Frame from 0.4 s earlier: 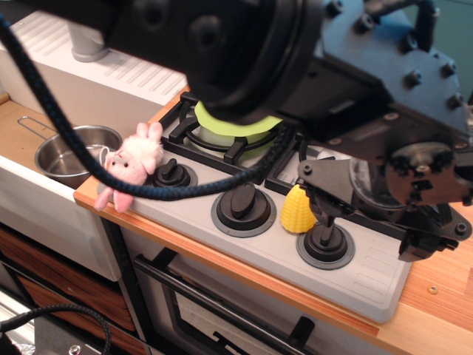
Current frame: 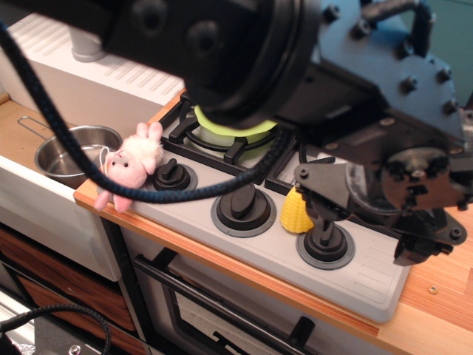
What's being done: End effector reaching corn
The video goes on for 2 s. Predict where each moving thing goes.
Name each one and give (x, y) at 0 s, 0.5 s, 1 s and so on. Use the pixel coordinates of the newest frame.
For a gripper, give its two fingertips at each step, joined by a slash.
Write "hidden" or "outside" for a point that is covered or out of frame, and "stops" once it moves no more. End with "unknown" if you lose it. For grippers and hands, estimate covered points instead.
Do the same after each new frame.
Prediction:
black robot gripper: (321, 226)/(402, 263) (309, 221)/(385, 254) (292, 214)/(363, 245) (278, 195)/(346, 226) (283, 174)/(347, 202)

